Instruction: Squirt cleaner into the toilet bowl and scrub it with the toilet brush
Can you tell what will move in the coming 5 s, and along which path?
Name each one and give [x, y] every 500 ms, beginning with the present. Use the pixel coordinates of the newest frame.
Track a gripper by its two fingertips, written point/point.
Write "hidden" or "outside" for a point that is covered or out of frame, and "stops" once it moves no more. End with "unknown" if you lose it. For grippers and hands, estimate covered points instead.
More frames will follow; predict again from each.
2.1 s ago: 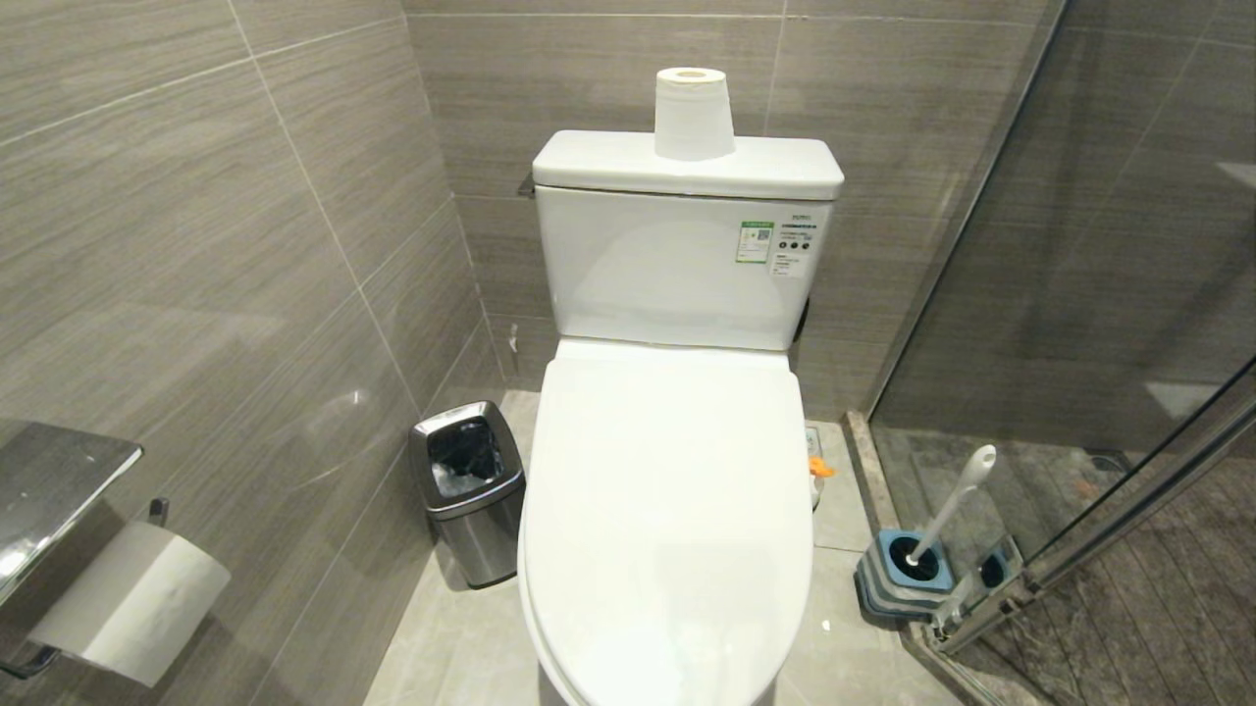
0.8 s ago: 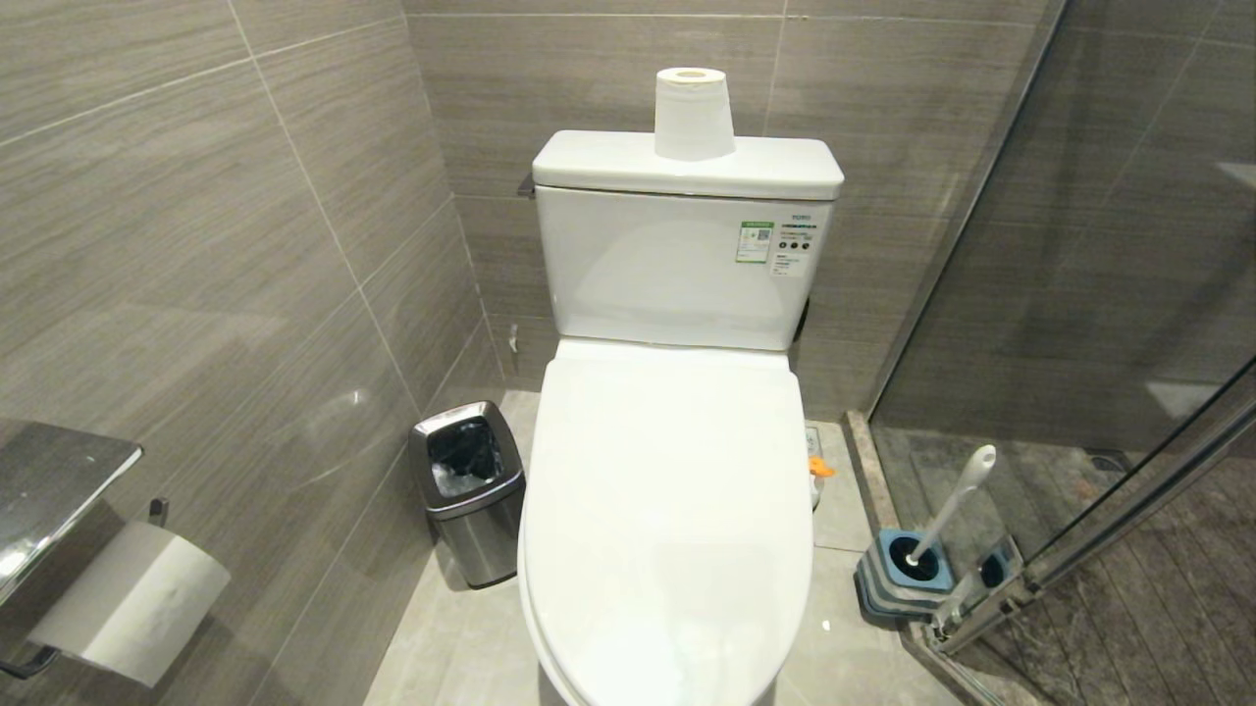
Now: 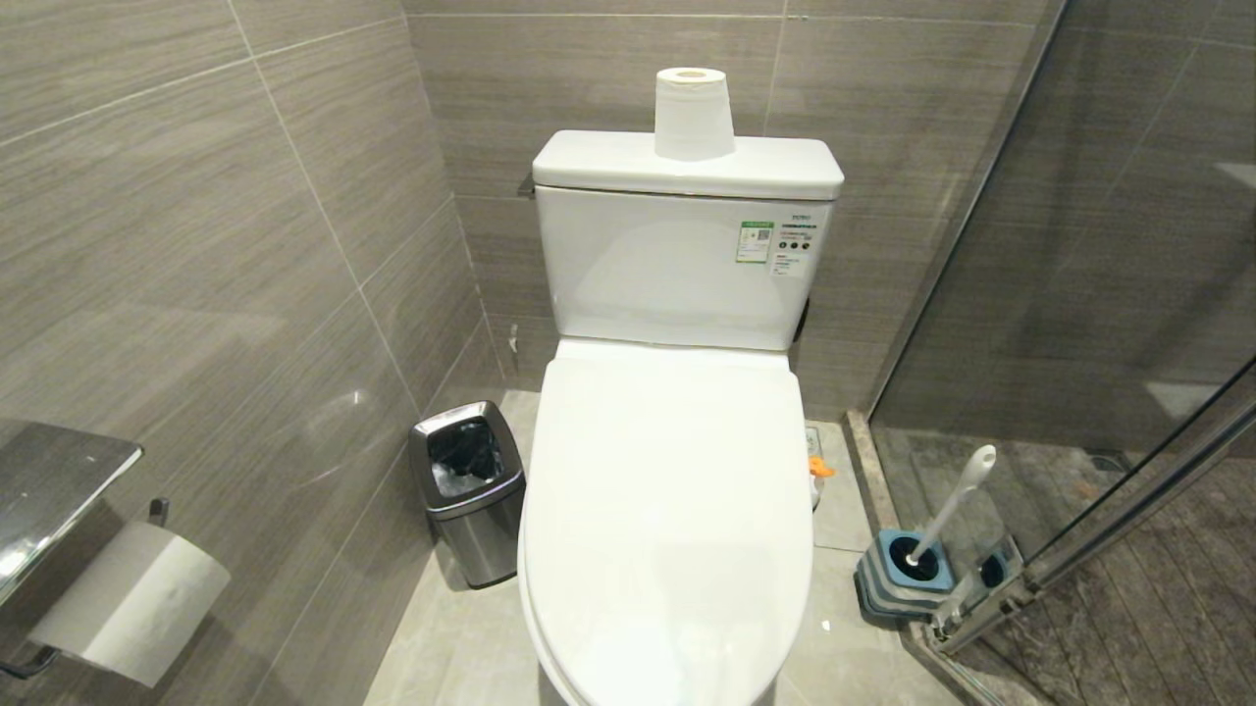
robot's left gripper: outside outside outside outside [167, 417]/[168, 418] [392, 530]/[394, 530] [460, 561]/[462, 560] [463, 556]/[464, 555] [465, 567]/[466, 566] stops

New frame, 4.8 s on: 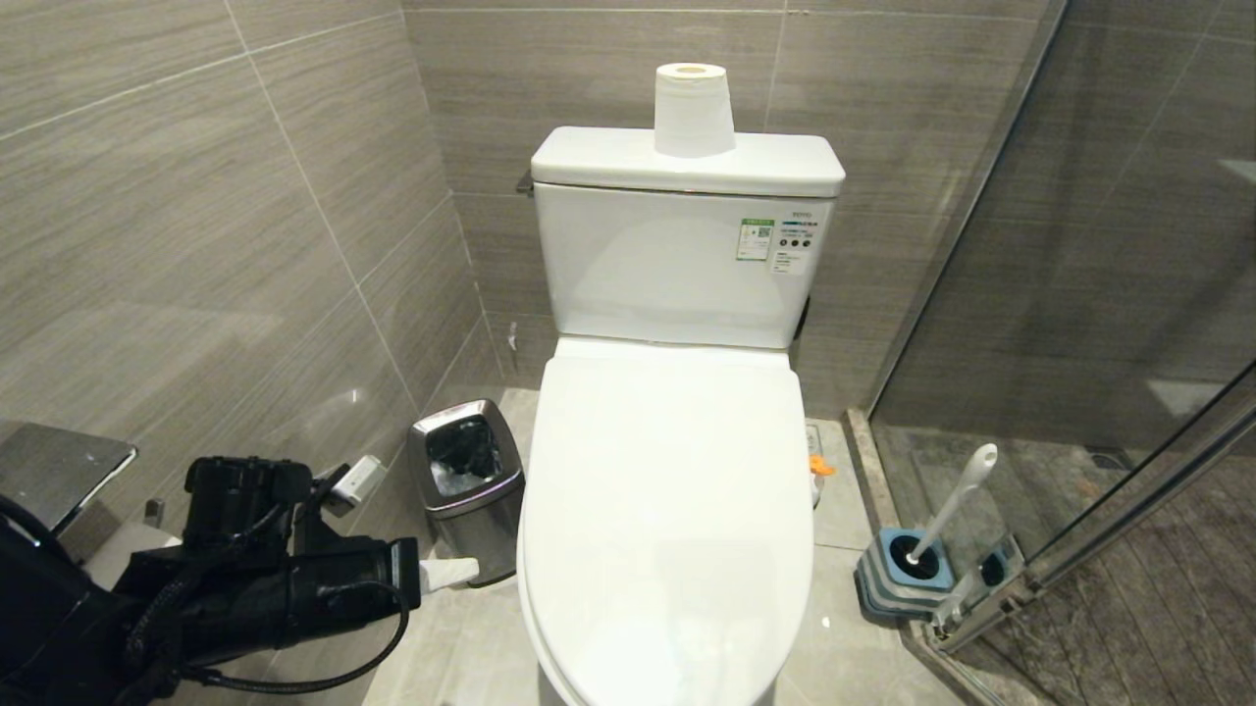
robot's left gripper: [471, 567]/[472, 566] [468, 574]/[477, 571] [465, 584]/[505, 571] [483, 590]/[532, 570] [486, 590]/[539, 571] [481, 585]/[534, 567] [459, 580]/[511, 563] [463, 577]/[502, 560] [443, 568]/[477, 544] [442, 574]/[480, 560] [444, 647]/[480, 642]

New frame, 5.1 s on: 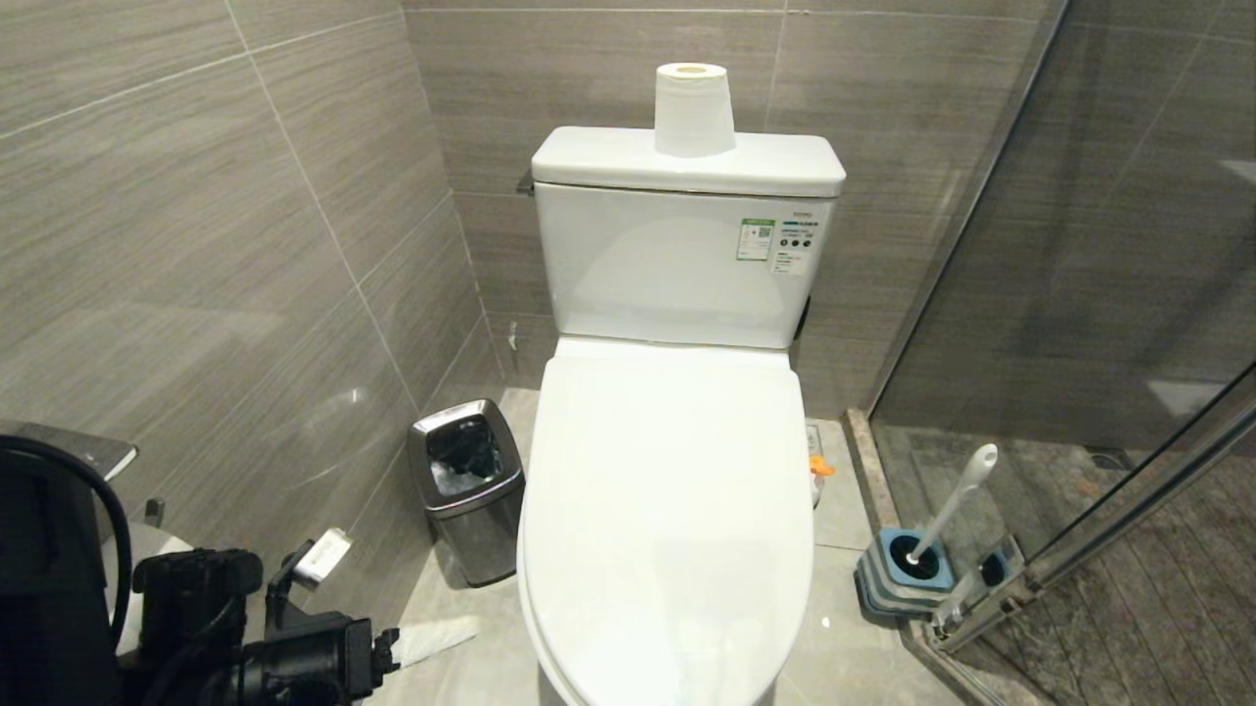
robot's left gripper: [444, 637]/[478, 625] [462, 579]/[492, 539] [468, 560]/[505, 522] [491, 573]/[529, 538] [503, 577]/[543, 552] [507, 575]/[550, 555] [514, 582]/[558, 565] [523, 585]/[571, 575] [521, 581]/[569, 575] [519, 583]/[569, 585] [529, 589]/[579, 595]

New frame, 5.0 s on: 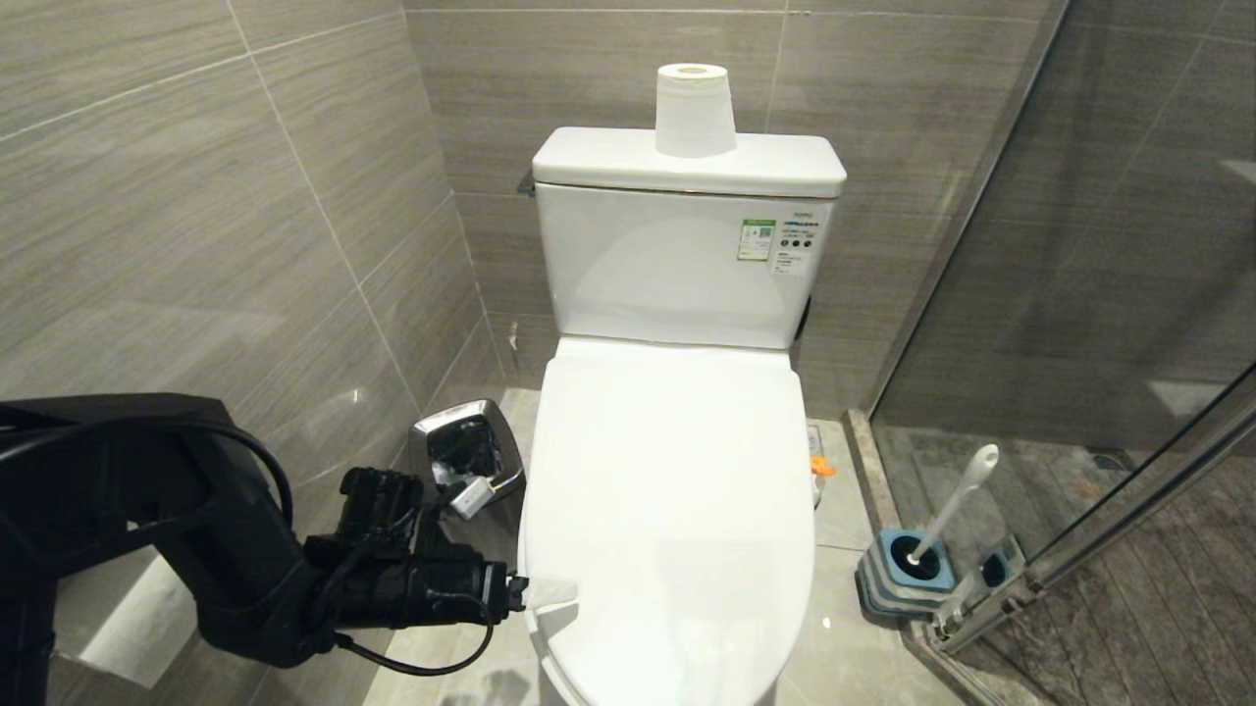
robot's left gripper: [529, 589]/[579, 595] [534, 597]/[587, 609] [536, 596]/[586, 608] [531, 589]/[577, 599] [528, 583]/[575, 597] [522, 592]/[570, 615] [538, 603]/[585, 636] [555, 604]/[595, 643] [560, 603]/[597, 645] [544, 588]/[582, 624] [534, 579]/[573, 611]

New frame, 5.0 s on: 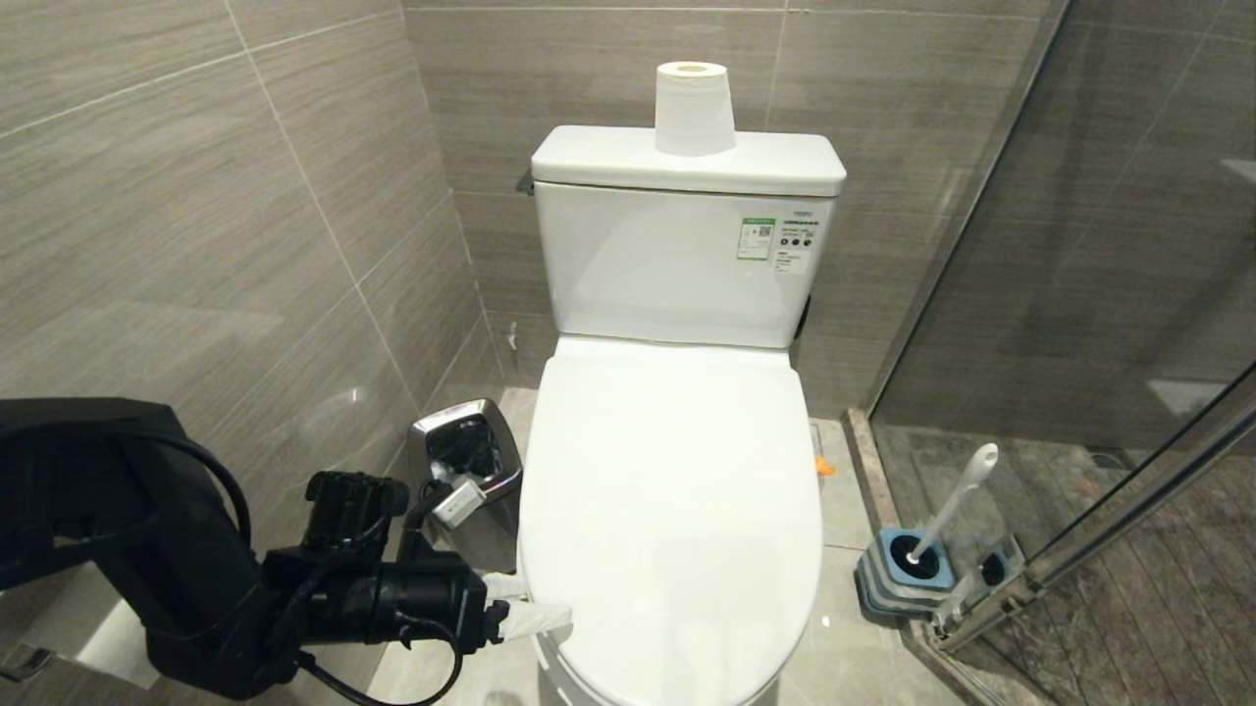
white toilet lid and seat: [671, 524] [673, 522] [673, 520] [673, 518] [673, 512] [673, 516] [675, 513] [675, 504] [675, 494] [675, 485] [677, 478]
robot's left gripper: [534, 579]/[573, 611] [548, 584]/[588, 617] [558, 580]/[599, 603] [552, 576]/[593, 592] [546, 562]/[587, 569] [540, 573]/[582, 559] [550, 563]/[590, 522] [549, 549]/[586, 495] [546, 532]/[577, 469] [542, 523]/[570, 447] [554, 518]/[585, 441]

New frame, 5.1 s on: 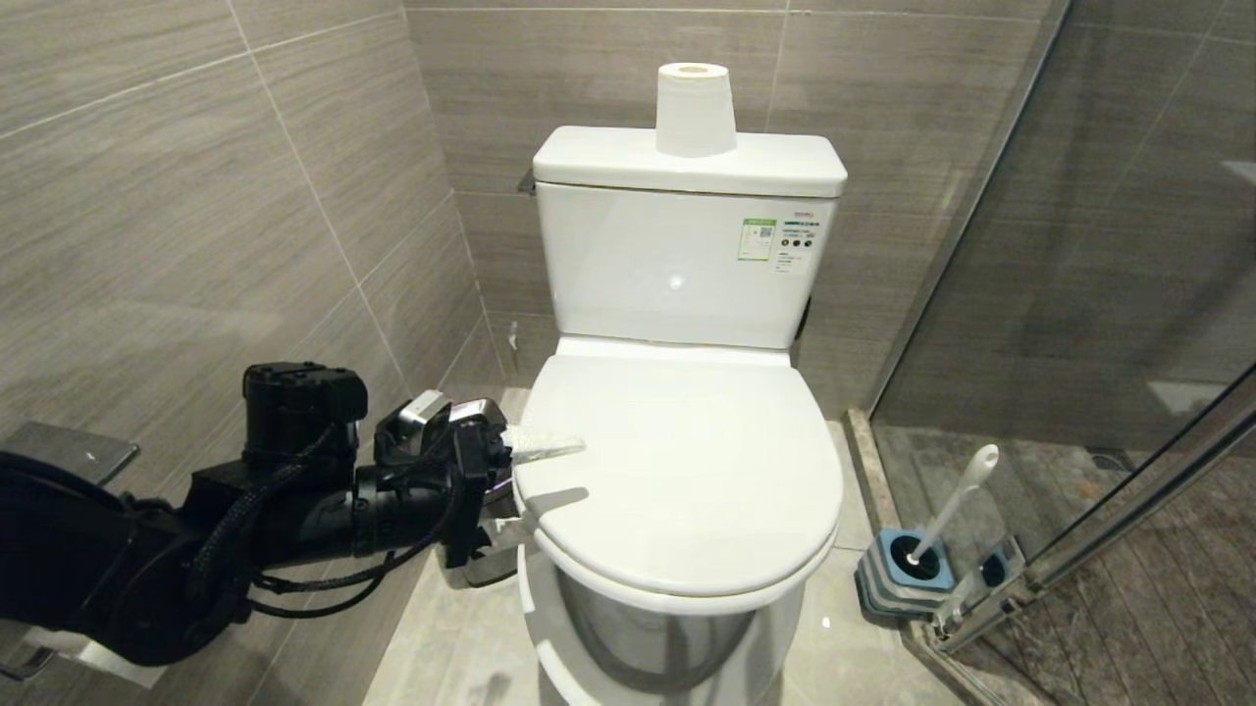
robot's left gripper: [555, 514]/[586, 437] [560, 506]/[591, 430] [574, 512]/[609, 437] stops
robot's right gripper: outside outside outside outside [1104, 444]/[1106, 445] [1027, 562]/[1028, 563] [1021, 659]/[1022, 660] [976, 654]/[977, 655] [925, 586]/[926, 587] [876, 551]/[877, 551] [842, 536]/[843, 536]

